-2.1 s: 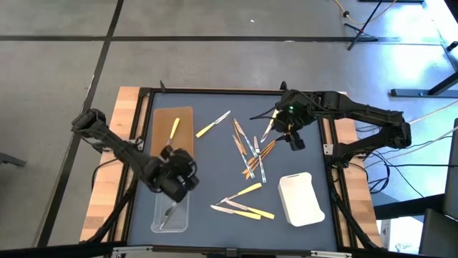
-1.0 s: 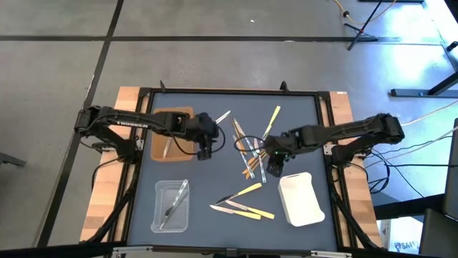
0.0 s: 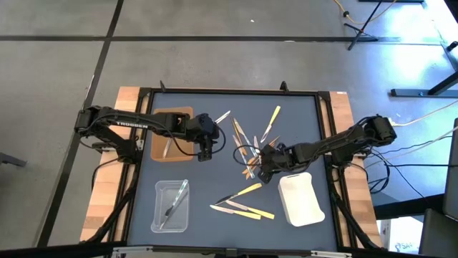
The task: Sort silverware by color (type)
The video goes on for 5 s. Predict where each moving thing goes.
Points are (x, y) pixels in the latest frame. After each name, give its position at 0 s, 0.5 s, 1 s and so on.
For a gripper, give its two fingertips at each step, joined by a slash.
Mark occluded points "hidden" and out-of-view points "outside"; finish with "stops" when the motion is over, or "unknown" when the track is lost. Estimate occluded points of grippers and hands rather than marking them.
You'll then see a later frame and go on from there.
silver knife with patterned handle: (260, 160) (260, 160) (260, 160) (259, 159) (257, 158) (255, 158) (257, 159) (259, 158) (260, 155) (260, 151) (236, 156)
copper-bladed knife with patterned handle: (246, 138) (246, 138) (246, 138) (246, 138) (242, 139) (237, 141) stops
robot's left gripper: (217, 139)/(217, 142) (217, 140)/(217, 142) (217, 140)/(217, 142) (218, 140)/(218, 142) (218, 140)/(218, 142) (218, 140)/(218, 142) (220, 148)/(220, 150) (221, 147)/(221, 150) (222, 147)/(222, 149) (224, 146)/(224, 149) (224, 150)/(225, 153)
robot's right gripper: (260, 167)/(265, 161) (259, 169)/(264, 163) (259, 169)/(264, 163) (259, 171)/(264, 165) (260, 169)/(262, 167) (261, 168)/(261, 167) (264, 165)/(264, 165) (263, 164)/(263, 164) (261, 159)/(261, 158) (251, 154)/(251, 153) (234, 150)/(234, 149)

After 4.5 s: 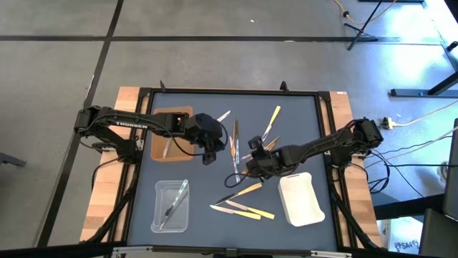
silver knife with patterned handle: (260, 151) (236, 156) (220, 159) (220, 161) (216, 163) (215, 161) (214, 159) (214, 157) (211, 161) (204, 167) (197, 173)
robot's left gripper: (224, 146)/(224, 149) (224, 150)/(225, 153) (224, 152)/(225, 154) (225, 154)/(226, 156) (225, 154)/(226, 156) (225, 154)/(226, 156) (225, 154)/(225, 155) (226, 153)/(226, 154) (226, 151)/(226, 151) (224, 143)/(224, 144) (207, 163)/(207, 163)
robot's right gripper: (251, 154)/(251, 153) (234, 150)/(234, 149) (229, 149)/(229, 149) (229, 151)/(229, 151) (227, 150)/(227, 150) (226, 148)/(226, 148) (226, 149)/(226, 148) (229, 153)/(226, 149) (233, 158)/(230, 154) (249, 158)/(247, 152) (256, 155)/(254, 149)

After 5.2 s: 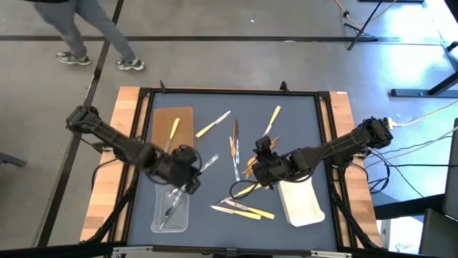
silver knife with patterned handle: (194, 176) (191, 184) (188, 192) (185, 200) (182, 201) (179, 202) (177, 201) stops
robot's left gripper: (200, 173)/(200, 173) (194, 190)/(195, 190) (192, 199)/(192, 200) (189, 198)/(190, 198) (184, 196)/(185, 197) (182, 199)/(182, 199) (180, 198)/(183, 200) (179, 197)/(183, 201) (188, 182)/(191, 186) (199, 157)/(201, 161) (218, 143)/(220, 148)
robot's right gripper: (256, 156)/(254, 150) (256, 157)/(254, 151) (254, 158)/(252, 151) (248, 166)/(246, 159) (249, 166)/(247, 159) (249, 166)/(247, 159) (249, 166)/(247, 159) (249, 166)/(247, 159) (251, 165)/(249, 158) (265, 163)/(262, 156) (268, 153)/(266, 146)

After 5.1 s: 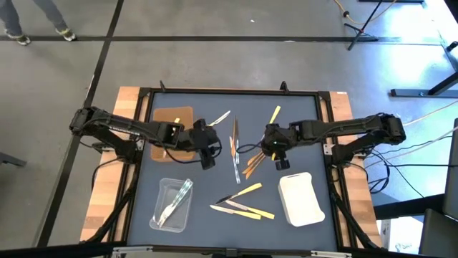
robot's left gripper: (220, 141)/(221, 147) (220, 136)/(222, 142) (221, 136)/(222, 142) (221, 136)/(222, 142) (221, 136)/(222, 142) (221, 136)/(222, 142) (221, 136)/(222, 142) (221, 136)/(222, 142) (221, 136)/(222, 142) (221, 136)/(222, 142) (218, 132)/(220, 138)
robot's right gripper: (266, 156)/(265, 149) (263, 161)/(262, 154) (262, 165)/(260, 159) (263, 166)/(262, 160) (265, 165)/(263, 160) (267, 161)/(265, 157) (268, 161)/(266, 157) (269, 162)/(267, 158) (269, 160)/(269, 160) (268, 159)/(268, 159) (261, 157)/(261, 157)

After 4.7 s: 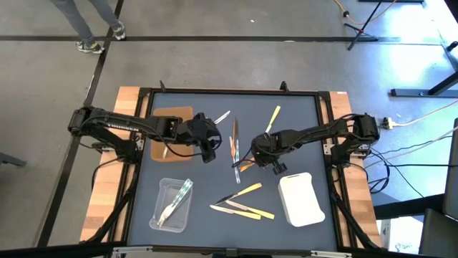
wooden knife: (260, 158) (250, 164) (241, 170) (232, 175) (223, 176) (220, 177) (218, 178) (216, 178) (214, 172) (213, 166) (213, 165)
robot's left gripper: (220, 135)/(222, 140) (215, 128)/(217, 134) (219, 134)/(221, 138) (225, 140)/(227, 142) (226, 142)/(228, 145) (227, 147)/(229, 150) stops
robot's right gripper: (265, 158)/(265, 158) (257, 160)/(257, 160) (245, 164)/(245, 164) (236, 166)/(236, 166) (227, 165)/(227, 165) (224, 165)/(224, 165) (222, 165)/(222, 165) (220, 163)/(220, 163) stops

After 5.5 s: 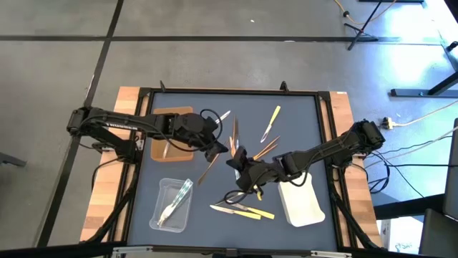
wooden knife: (211, 164) (225, 162) (240, 161) (254, 159) (260, 156) (261, 154) (261, 154) (261, 154) (261, 154) hidden hidden
robot's left gripper: (227, 150)/(227, 150) (227, 149)/(227, 149) (233, 141)/(233, 142) (263, 148)/(263, 148) (267, 150)/(267, 150) (267, 153)/(267, 153) (267, 154)/(267, 154) (267, 154)/(267, 155) (267, 155)/(267, 155) (267, 151)/(267, 154) (267, 149)/(267, 155)
robot's right gripper: (227, 162)/(227, 162) (234, 162)/(234, 162) (253, 154)/(253, 153) (275, 138)/(275, 138) (274, 137)/(274, 136) (264, 151)/(266, 142) (260, 154)/(261, 144) (257, 153)/(258, 147) (258, 151)/(258, 151) stops

